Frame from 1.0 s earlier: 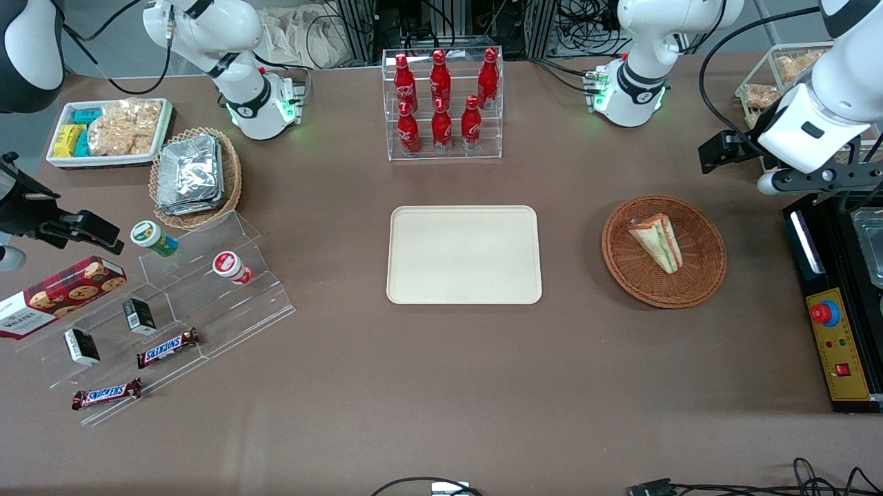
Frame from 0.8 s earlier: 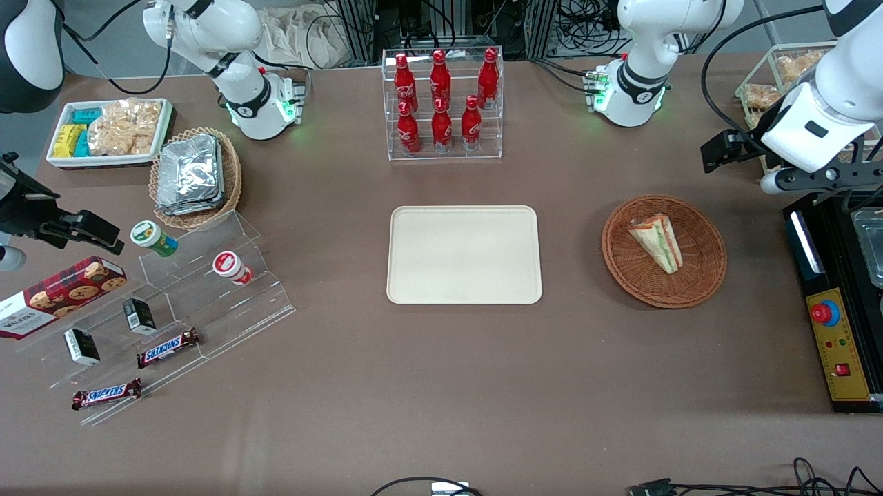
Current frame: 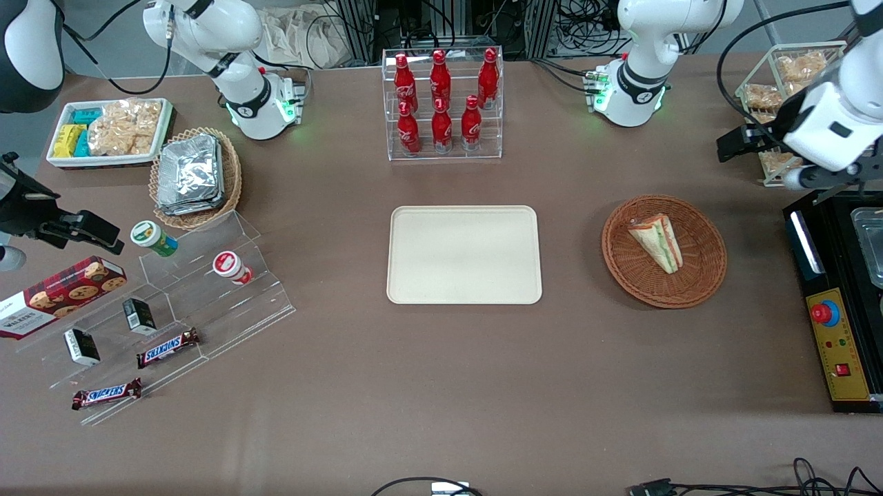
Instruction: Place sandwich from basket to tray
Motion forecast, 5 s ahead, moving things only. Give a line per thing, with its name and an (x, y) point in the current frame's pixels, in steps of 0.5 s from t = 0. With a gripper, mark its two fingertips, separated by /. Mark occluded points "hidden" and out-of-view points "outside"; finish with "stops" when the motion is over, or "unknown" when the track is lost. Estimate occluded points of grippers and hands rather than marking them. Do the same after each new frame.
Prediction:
triangular wrapped sandwich: (658, 241) (658, 241) (658, 241) (658, 241) (658, 241) (658, 241) (660, 240) (693, 210) (718, 172) (616, 194) hidden
gripper: (722, 156)/(779, 146) (743, 140)/(791, 115) (714, 174)/(757, 152) (671, 224)/(706, 205) (655, 242)/(687, 224) (650, 245)/(674, 231) (652, 241)/(663, 235) (691, 209)/(700, 205) (717, 164)/(727, 162) (609, 175)/(619, 174) (512, 213)/(521, 213)

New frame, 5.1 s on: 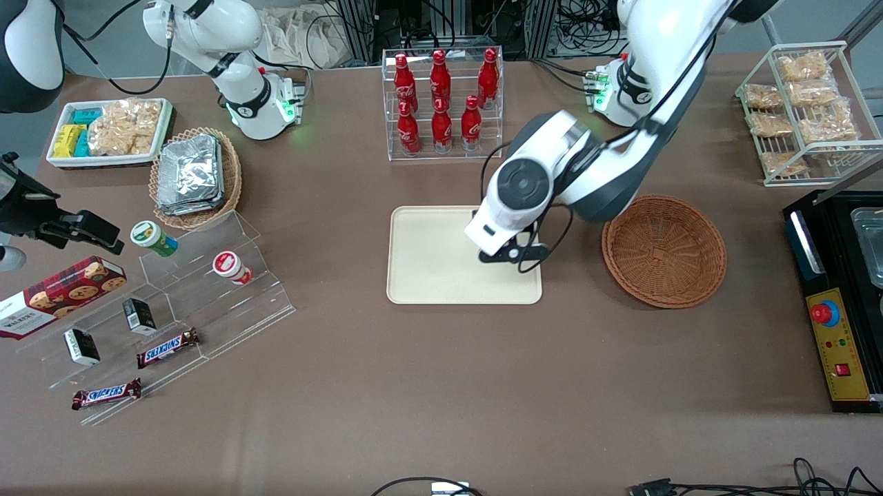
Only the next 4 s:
gripper: (500, 223)/(509, 222) (503, 242)/(511, 241) (510, 244)/(517, 244) (502, 246)/(529, 244) (503, 249)/(539, 246) (514, 244)/(555, 238) (574, 210)/(624, 202) (654, 186)/(710, 180) (722, 176)/(781, 170)

